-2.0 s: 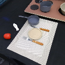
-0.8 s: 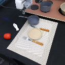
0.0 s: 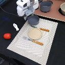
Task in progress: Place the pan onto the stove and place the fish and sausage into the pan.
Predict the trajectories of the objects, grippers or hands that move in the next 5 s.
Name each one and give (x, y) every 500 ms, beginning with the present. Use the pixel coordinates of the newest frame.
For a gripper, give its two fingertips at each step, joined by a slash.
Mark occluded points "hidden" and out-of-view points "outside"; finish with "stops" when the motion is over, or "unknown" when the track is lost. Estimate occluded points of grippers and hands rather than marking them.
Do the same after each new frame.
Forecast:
gray pan with long handle: (33, 20) (33, 20) (33, 20) (33, 20) (33, 20) (35, 19) (37, 17) (36, 12) (32, 5) (31, 2) (31, 1)
gripper: (26, 18)/(32, 15) (26, 21)/(33, 18) (26, 23)/(32, 20) (26, 23)/(32, 21) (28, 22)/(30, 21) (30, 21)/(30, 21) (32, 18)/(32, 18) (31, 13)/(31, 13) (28, 7)/(28, 7) (27, 3)/(27, 3) (27, 3)/(27, 3)

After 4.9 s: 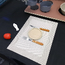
gray pan with long handle: (31, 1) (32, 1) (32, 3) (33, 4) (33, 4) stops
gripper: (27, 3)/(27, 3) (29, 3)/(29, 3) (30, 5)/(30, 5) (31, 7)/(31, 7) (30, 7)/(32, 6) (29, 2)/outside outside (20, 6)/(28, 2) (14, 13)/(23, 10) (13, 18)/(21, 14) (12, 24)/(20, 20)

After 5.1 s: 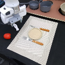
white toy fish: (16, 27) (16, 27) (16, 27) (16, 27) (17, 27) (17, 26) (19, 22) (23, 11) (26, 6) hidden hidden
gripper: (13, 24)/(20, 21) (14, 26)/(21, 22) (13, 28)/(20, 24) (13, 28)/(20, 25) (15, 27)/(20, 25) (16, 27)/(18, 26) (18, 22)/(20, 21) (22, 12)/(24, 11) (27, 2)/(29, 1) outside outside

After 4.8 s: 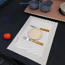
white toy fish: hidden (35, 0) (35, 1) (34, 3) (34, 4) stops
gripper: outside outside (34, 2)/(36, 1) (34, 2)/(36, 2) (32, 2)/outside outside outside (28, 5)/(32, 1) (22, 12)/(27, 6) (15, 19)/(21, 13) (9, 27)/(15, 20)

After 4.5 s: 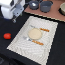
red toy tomato: (7, 36) (7, 36) (7, 36) (7, 36) (7, 36) (7, 36) (7, 36) (8, 36) (13, 27) (18, 19) (25, 11)
gripper: (15, 19)/(21, 13) (9, 27)/(15, 20) (6, 32)/(11, 24) (3, 36)/(8, 28) (4, 37)/(9, 30) (4, 38)/(9, 31) (5, 38)/(8, 32) (5, 37)/(8, 33) (10, 31)/(12, 26) (15, 20)/(17, 16) (23, 11)/(24, 8)

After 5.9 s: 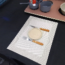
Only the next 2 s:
red toy tomato: (33, 1) (33, 2) (34, 2) (34, 2) (33, 2)
gripper: (32, 2)/outside outside (33, 2)/outside (34, 3)/(34, 0) (33, 3)/outside

